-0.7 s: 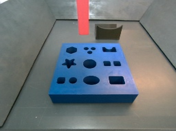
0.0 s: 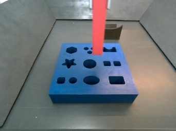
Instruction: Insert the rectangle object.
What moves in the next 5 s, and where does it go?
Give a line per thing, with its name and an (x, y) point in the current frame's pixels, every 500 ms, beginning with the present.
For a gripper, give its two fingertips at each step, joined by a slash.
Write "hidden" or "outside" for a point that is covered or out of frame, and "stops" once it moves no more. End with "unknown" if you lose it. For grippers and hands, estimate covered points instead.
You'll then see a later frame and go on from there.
red rectangular peg: (99, 24) (106, 36) (113, 48) (113, 49) (117, 44) (124, 41) (125, 47) (127, 53) (128, 59) (125, 64) (122, 68)
gripper: (110, 8)/(92, 8) (125, 28)/(106, 26) (125, 42)/(108, 37) (122, 43)/(109, 36) (123, 41)/(112, 32) (131, 33)/(122, 23) (130, 43)/(125, 32) (130, 54)/(126, 43) (128, 56)/(124, 44) (120, 60)/(116, 49) (125, 68)/(121, 56)

